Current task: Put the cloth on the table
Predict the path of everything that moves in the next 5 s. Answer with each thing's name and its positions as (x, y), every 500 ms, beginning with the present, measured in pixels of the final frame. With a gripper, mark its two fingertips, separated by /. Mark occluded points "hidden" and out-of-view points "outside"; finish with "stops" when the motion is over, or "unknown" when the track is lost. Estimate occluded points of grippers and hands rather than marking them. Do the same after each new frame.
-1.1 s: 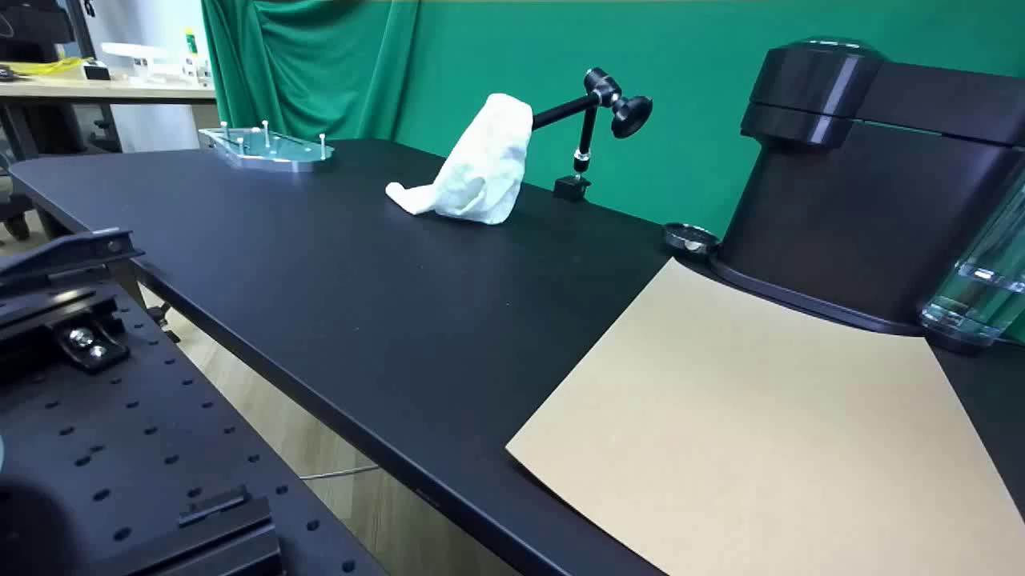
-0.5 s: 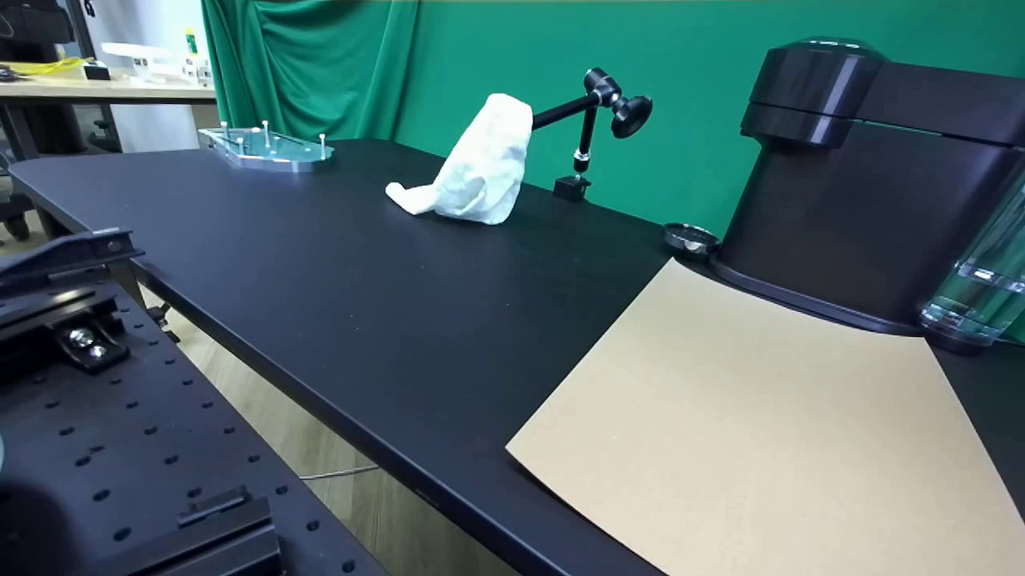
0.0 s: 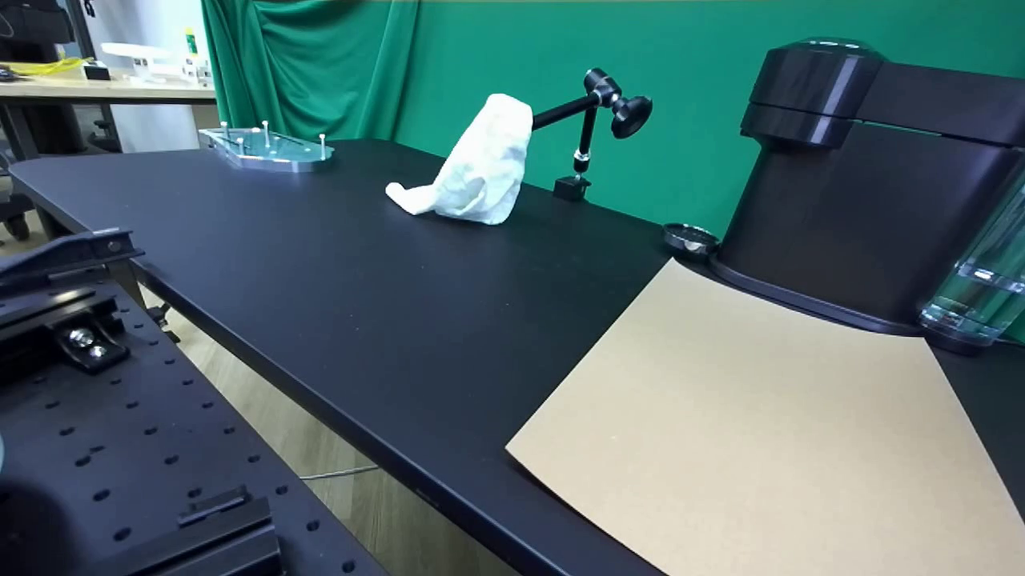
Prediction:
white cloth: (477, 168) (477, 168) (477, 168) (477, 168) (477, 168) (477, 168) (477, 168) (477, 170) (477, 195) (476, 220) (476, 242)
black robot gripper: outside outside outside outside (489, 78)/(544, 98) (496, 87)/(535, 101) (504, 96)/(525, 104) (511, 103)/(516, 106) (511, 87)/(524, 92) (512, 70)/(532, 78) (515, 58)/(546, 68)

